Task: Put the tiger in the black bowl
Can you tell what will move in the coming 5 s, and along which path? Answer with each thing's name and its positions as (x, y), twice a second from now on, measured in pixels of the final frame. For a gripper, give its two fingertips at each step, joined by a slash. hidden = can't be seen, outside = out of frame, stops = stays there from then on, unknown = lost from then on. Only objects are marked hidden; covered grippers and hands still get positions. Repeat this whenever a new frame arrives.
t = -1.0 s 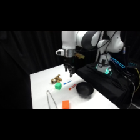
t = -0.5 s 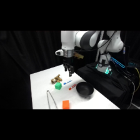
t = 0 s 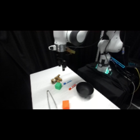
plush tiger toy: (56, 80) (56, 80) (56, 80) (56, 80) (56, 80) (56, 80) (56, 80) (56, 80) (56, 79) (54, 75) (57, 71)
gripper: (60, 66)/(64, 70) (54, 66)/(58, 70) (52, 70)/(56, 74) (53, 72)/(55, 76) (53, 74)/(56, 79) (54, 75)/(57, 79) (55, 76)/(58, 80) (56, 78)/(58, 80) (57, 78)/(57, 79) (54, 75)/(55, 75) (56, 70)/(57, 71)

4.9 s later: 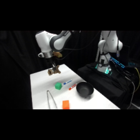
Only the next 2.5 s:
plush tiger toy: (54, 71) (64, 72) (77, 78) (84, 84) (84, 87) (84, 88)
gripper: (55, 71)/(55, 71) (65, 72)/(65, 72) (79, 76)/(80, 77) (83, 82)/(84, 83) (84, 86)/(85, 86) (81, 84)/(86, 87)

